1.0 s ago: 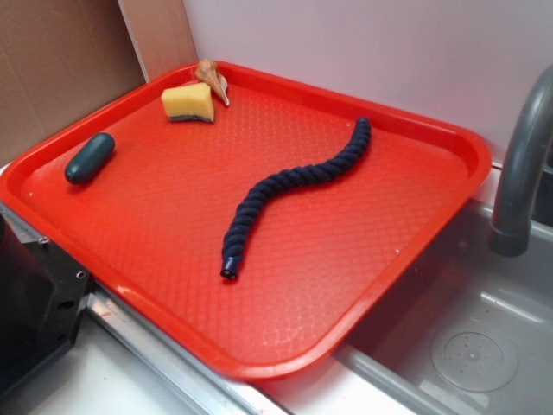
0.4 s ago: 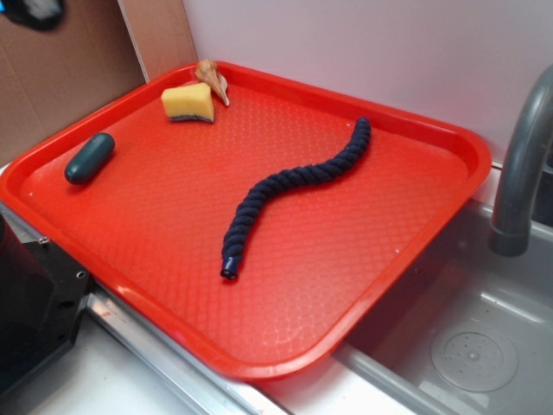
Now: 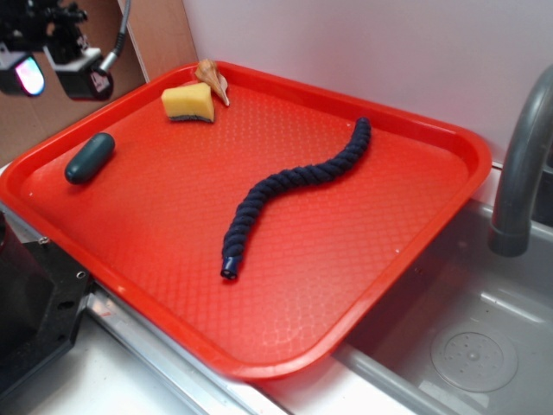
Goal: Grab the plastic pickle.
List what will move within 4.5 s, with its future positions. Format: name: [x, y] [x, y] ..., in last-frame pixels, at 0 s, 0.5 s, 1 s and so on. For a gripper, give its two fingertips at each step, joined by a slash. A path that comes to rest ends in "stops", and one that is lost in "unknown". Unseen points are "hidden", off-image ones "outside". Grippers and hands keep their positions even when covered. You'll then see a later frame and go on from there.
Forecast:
dark green plastic pickle: [90, 158] [96, 157] [126, 149] [137, 149] [138, 150] [138, 150] [138, 151] [133, 135] [124, 107] [116, 78]
black robot gripper: [31, 88]/[79, 93] [50, 135]/[96, 142] [104, 150]/[145, 167] [102, 111]/[119, 117] [90, 10]/[102, 12] [112, 62]/[144, 72] [131, 121]/[165, 142] [121, 123]/[153, 142] [107, 99]/[137, 114] [94, 76]/[122, 86]

